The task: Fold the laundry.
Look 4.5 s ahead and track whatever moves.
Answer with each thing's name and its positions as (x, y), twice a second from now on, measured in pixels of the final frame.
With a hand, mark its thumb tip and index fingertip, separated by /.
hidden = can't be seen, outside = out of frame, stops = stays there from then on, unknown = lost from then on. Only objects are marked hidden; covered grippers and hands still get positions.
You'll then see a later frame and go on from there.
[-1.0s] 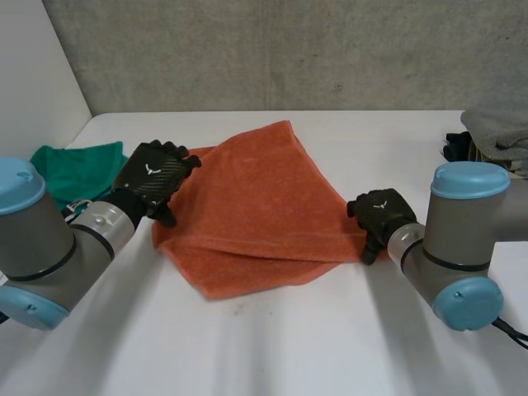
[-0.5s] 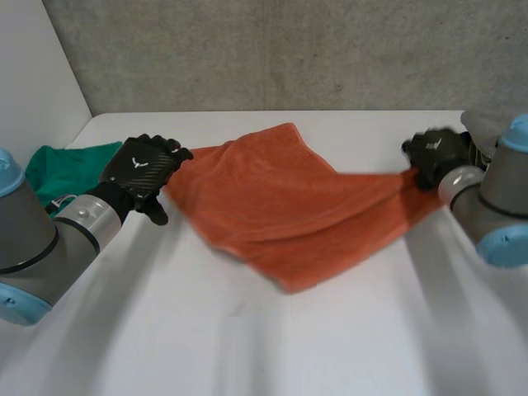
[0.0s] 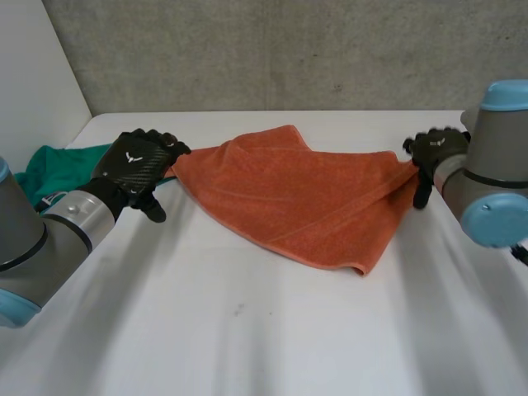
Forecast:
orange towel: (297, 196) (297, 196) (282, 178) (292, 205) (293, 221) (277, 219) (262, 218) (263, 139) (270, 112) (266, 179)
left black-gloved robot hand: (160, 219)/(189, 151) (163, 219)/(191, 152) (161, 218)/(185, 148) (175, 227)/(192, 165) (177, 219)/(189, 168) (159, 187)/(169, 150) (141, 155)/(150, 131) (119, 70)/(127, 52) (118, 141)/(126, 121) (119, 223)/(133, 196)
right black-gloved robot hand: (419, 205)/(407, 148) (363, 278)/(353, 229) (345, 194)/(338, 175) (328, 98)/(324, 74) (331, 52)/(328, 26) (364, 81)/(358, 57) (396, 109)/(389, 87) (436, 57)/(429, 33) (431, 112)/(420, 89) (417, 203)/(405, 186)

